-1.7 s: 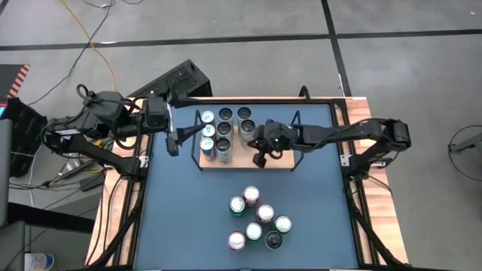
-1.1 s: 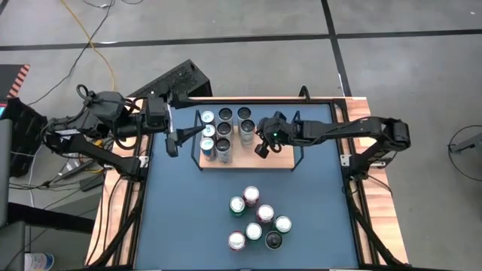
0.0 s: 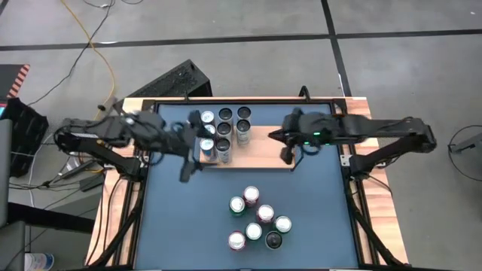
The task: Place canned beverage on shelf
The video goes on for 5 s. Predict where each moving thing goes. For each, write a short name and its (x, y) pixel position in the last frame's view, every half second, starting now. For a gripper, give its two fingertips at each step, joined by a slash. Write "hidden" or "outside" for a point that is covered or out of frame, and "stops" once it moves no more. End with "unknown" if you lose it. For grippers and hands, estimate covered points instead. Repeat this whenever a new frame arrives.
slim silver can with black lid: (273, 240) (273, 240) (273, 240) (273, 240) (273, 240) (273, 240) (273, 240) (273, 240) (273, 240) (272, 236) (268, 218)
robot's left gripper: (224, 140)/(221, 163) (255, 178)/(249, 201) (272, 198)/(271, 222) (275, 215)/(274, 239) (278, 226)/(277, 249) (281, 233)/(279, 256) (283, 234)/(280, 256) (279, 232)/(277, 252) (279, 234)/(278, 250) (278, 240)/(275, 256) (274, 222)/(271, 239)
robot's right gripper: (269, 135)/(269, 135) (303, 143)/(303, 136) (315, 149)/(314, 139) (316, 148)/(315, 139) (317, 156)/(317, 147) stops

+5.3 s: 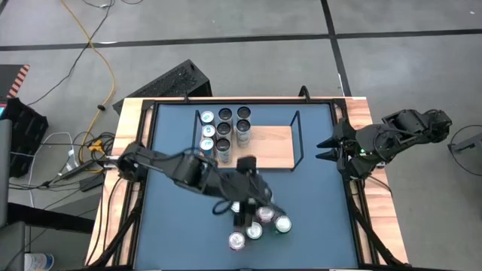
slim silver can with black lid: (264, 196) (253, 154) (252, 152) (257, 153) (258, 152) (246, 151) stops
robot's left gripper: (269, 188)/(268, 205) (257, 142)/(259, 156) (259, 144)/(257, 158) (264, 140)/(261, 154) (259, 138)/(258, 154) (249, 140)/(249, 153) (249, 142)/(248, 155) (249, 141)/(248, 154) (249, 142)/(249, 154) (248, 141)/(247, 155) (248, 138)/(246, 154)
robot's right gripper: (316, 156)/(317, 148) (316, 156)/(317, 148) (315, 150)/(316, 141) (315, 145)/(317, 137) (314, 143)/(317, 135) (314, 137)/(317, 130) stops

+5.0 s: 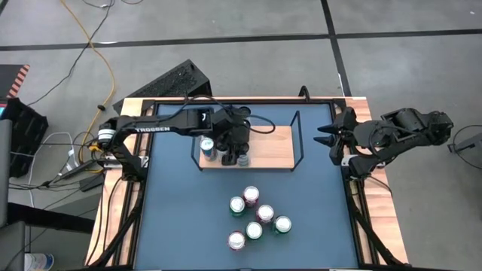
robot's left gripper: (248, 138)/(246, 154) (247, 130)/(247, 146) (246, 166)/(246, 166) (235, 143)/(235, 143) (225, 137)/(225, 137) (222, 142)/(222, 142) (222, 143)/(222, 143) (222, 141)/(222, 141) (223, 154)/(223, 158) (235, 187)/(234, 198) (246, 199)/(245, 215)
robot's right gripper: (314, 138)/(317, 131) (313, 140)/(316, 132) (308, 142)/(311, 134) (263, 161)/(265, 153) (243, 177)/(243, 177) (239, 167)/(239, 167) (240, 160)/(240, 160) (241, 160)/(241, 160) (284, 180)/(283, 174) (311, 210)/(312, 191) (317, 209)/(319, 191)

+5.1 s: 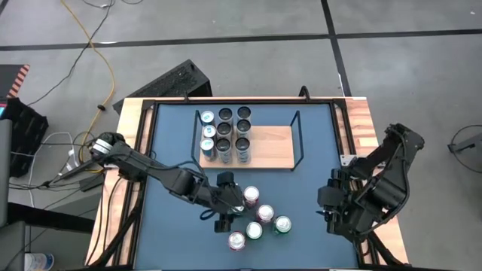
green soda can: (237, 206) (237, 206) (237, 206) (238, 205) (241, 200) (248, 176) (261, 130) (268, 120) (267, 126) stops
robot's left gripper: (243, 198)/(242, 215) (239, 199)/(240, 218) (241, 196)/(242, 215) (240, 198)/(241, 213) (239, 201)/(241, 215) (251, 167)/(251, 182) (263, 106)/(264, 121) (271, 108)/(271, 121) (273, 118)/(271, 130) (269, 119)/(268, 131) (268, 117)/(265, 132)
robot's right gripper: (317, 210)/(319, 191) (317, 209)/(319, 190) (317, 209)/(320, 191) (317, 208)/(320, 190) (316, 205)/(319, 187) (315, 197)/(319, 179) (311, 191)/(316, 174) (308, 186)/(315, 170) stops

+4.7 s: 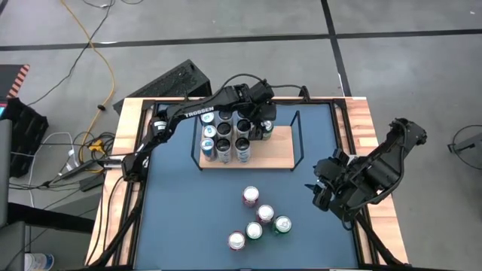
robot's left gripper: (269, 120)/(268, 131) (266, 117)/(264, 133) (272, 109)/(270, 126) (263, 98)/(264, 117) (234, 107)/(234, 130) (218, 131)/(215, 156) (217, 138)/(213, 163) stops
robot's right gripper: (307, 183)/(314, 168) (307, 183)/(314, 168) (307, 184)/(314, 168) (299, 166)/(308, 151) (275, 140)/(279, 125) (267, 131)/(266, 117) (264, 132)/(263, 119) (260, 129)/(263, 116) (266, 123)/(270, 109) (266, 130)/(266, 116) (264, 129)/(264, 115)

